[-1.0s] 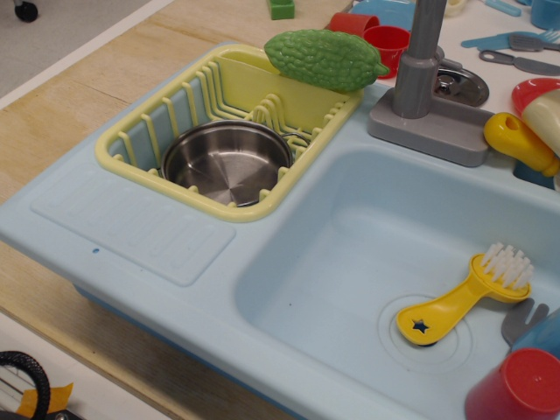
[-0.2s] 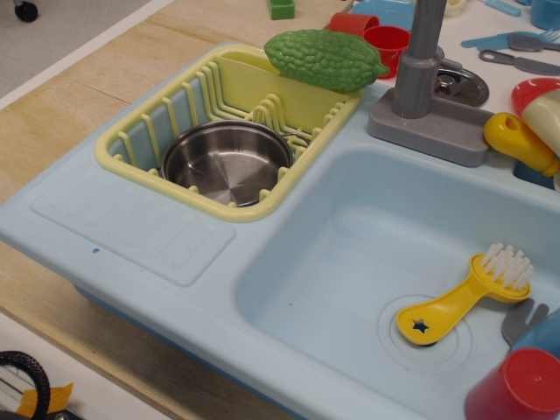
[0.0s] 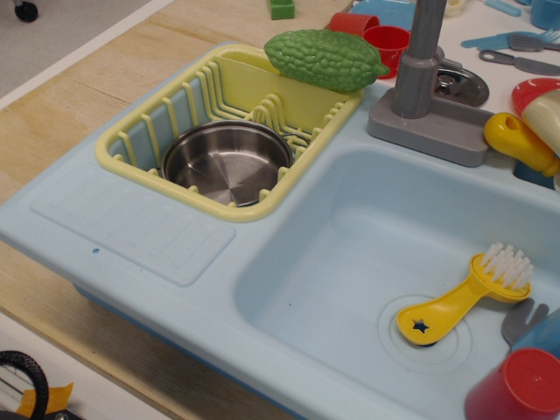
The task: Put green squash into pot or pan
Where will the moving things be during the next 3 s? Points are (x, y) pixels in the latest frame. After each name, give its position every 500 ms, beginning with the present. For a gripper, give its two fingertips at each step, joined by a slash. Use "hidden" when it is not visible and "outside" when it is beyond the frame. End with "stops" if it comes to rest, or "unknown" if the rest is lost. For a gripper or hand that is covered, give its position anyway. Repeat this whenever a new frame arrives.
bumpy green squash: (325, 60) (325, 60) (325, 60) (319, 57) (310, 51) (289, 33) (256, 69)
black robot gripper: outside (330, 17)/(317, 0) (331, 52)/(318, 7) (329, 77)/(310, 36) (324, 81)/(298, 40) (314, 69)/(280, 26) (290, 105)/(248, 60)

